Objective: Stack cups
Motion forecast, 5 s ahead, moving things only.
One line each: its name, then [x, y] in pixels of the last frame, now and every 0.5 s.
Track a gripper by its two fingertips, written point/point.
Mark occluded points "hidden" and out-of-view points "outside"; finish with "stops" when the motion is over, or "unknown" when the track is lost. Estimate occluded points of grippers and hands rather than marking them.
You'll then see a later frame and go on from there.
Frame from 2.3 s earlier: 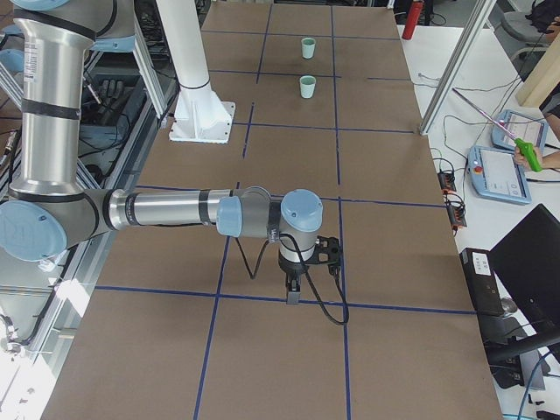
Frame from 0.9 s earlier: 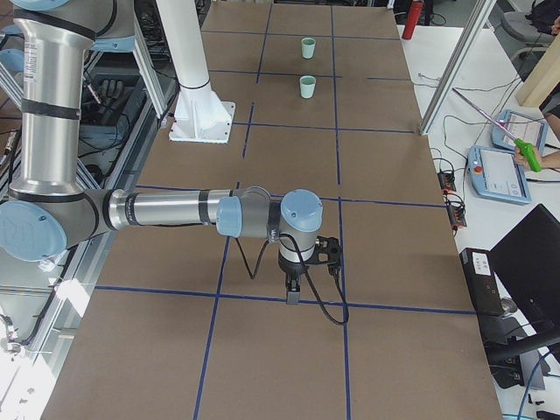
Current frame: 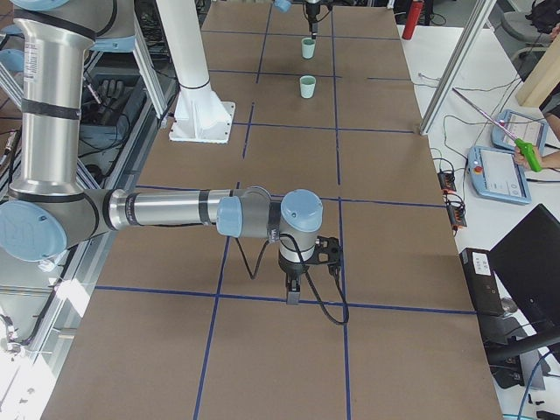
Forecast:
mint green cup: [308, 48] [308, 48] [308, 48] [308, 48] [307, 47] [305, 40] [310, 43] [315, 46] [317, 52] [315, 63] [312, 71]
right gripper: [314, 40]/[314, 34] [312, 43]/[312, 36] [310, 45]/[310, 39] [308, 45]/[308, 41] [306, 43]/[306, 41] [304, 36]/[304, 34] [309, 39]/[309, 36] [314, 41]/[314, 38] [315, 47]/[316, 45] [313, 58]/[314, 56] [312, 63]/[313, 59]

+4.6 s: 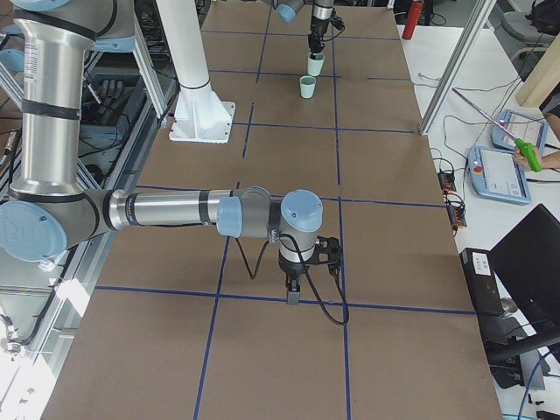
mint green cup: [315, 64] [312, 72] [309, 80] stops
right gripper: [313, 60]/[314, 57] [311, 63]/[313, 60] [310, 67]/[311, 63] [317, 55]/[319, 50] [332, 31]/[332, 26] outside outside outside outside outside outside

